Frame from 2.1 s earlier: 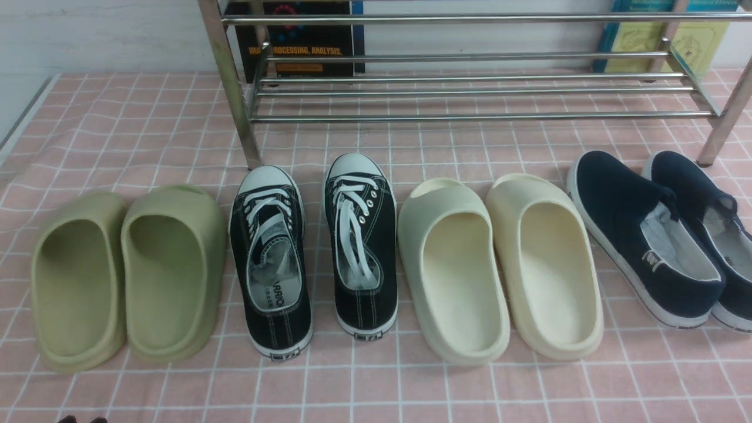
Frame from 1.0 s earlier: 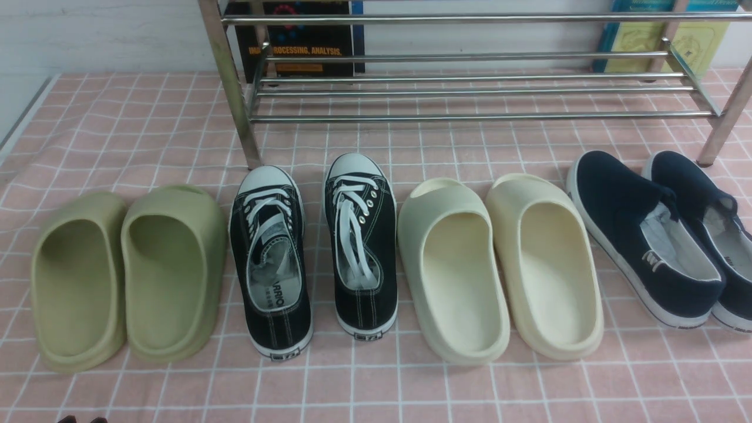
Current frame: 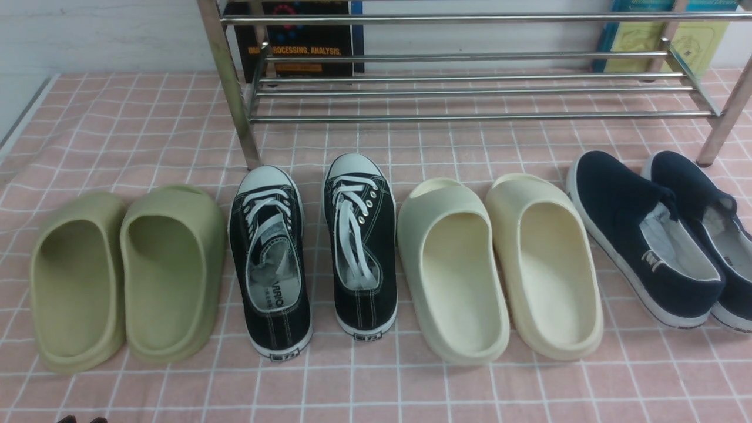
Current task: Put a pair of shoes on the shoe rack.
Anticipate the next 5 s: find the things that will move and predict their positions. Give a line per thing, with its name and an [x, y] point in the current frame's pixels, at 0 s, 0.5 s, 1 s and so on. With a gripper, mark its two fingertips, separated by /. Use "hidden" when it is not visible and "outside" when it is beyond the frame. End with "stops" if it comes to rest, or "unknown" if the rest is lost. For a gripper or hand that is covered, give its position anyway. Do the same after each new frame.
navy slip-on shoe: [645, 239] [645, 239] [645, 239] [645, 239] [644, 213] [629, 160] [572, 82] [551, 74] [545, 80] stops
robot's right gripper: outside outside outside [657, 254]/[702, 252] [654, 281]/[657, 281] [609, 181]/[612, 180] [548, 108]/[551, 107] [531, 101]/[548, 95] [575, 31]/[612, 17] [600, 144]/[600, 144] [591, 147]/[591, 147]

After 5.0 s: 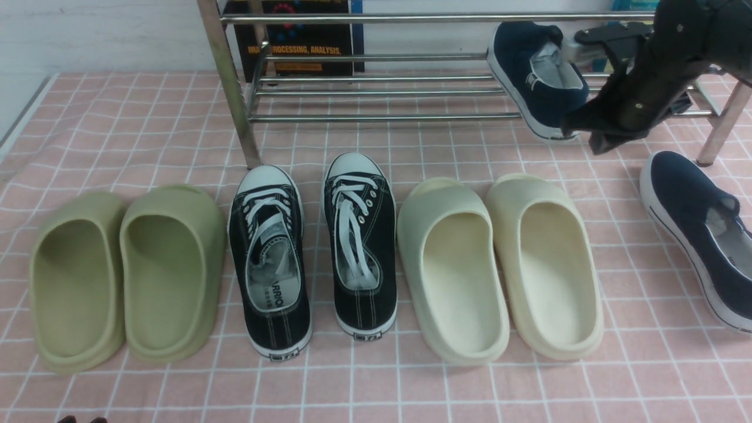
navy slip-on shoe: [709, 237] [709, 237] [709, 237] [709, 237] [724, 209] [661, 103] [631, 74] [608, 64] stops
robot's right gripper: [591, 147]/[591, 147] [745, 100]/[747, 100] [748, 241]/outside [710, 300]/[725, 298] [727, 269]/[731, 268] [646, 140]/[649, 139] [600, 106]/[603, 105] [581, 100]/[603, 96] [592, 89]/[612, 86] [604, 89]/[607, 89] [605, 88]/[608, 87]

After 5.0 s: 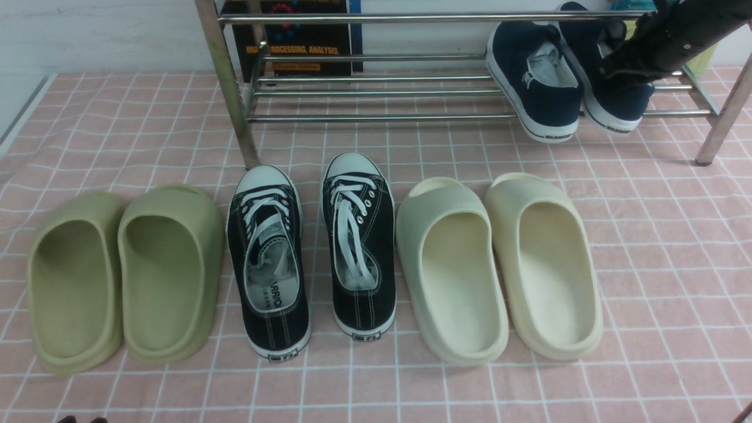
robot's right gripper: [605, 88]/[608, 87] [602, 87]/[619, 81] [603, 74]/[611, 71] [625, 71]/[627, 70] [598, 87]/[607, 85] [596, 90]/[598, 90] [585, 88]/[615, 83] [691, 1]/outside outside outside outside

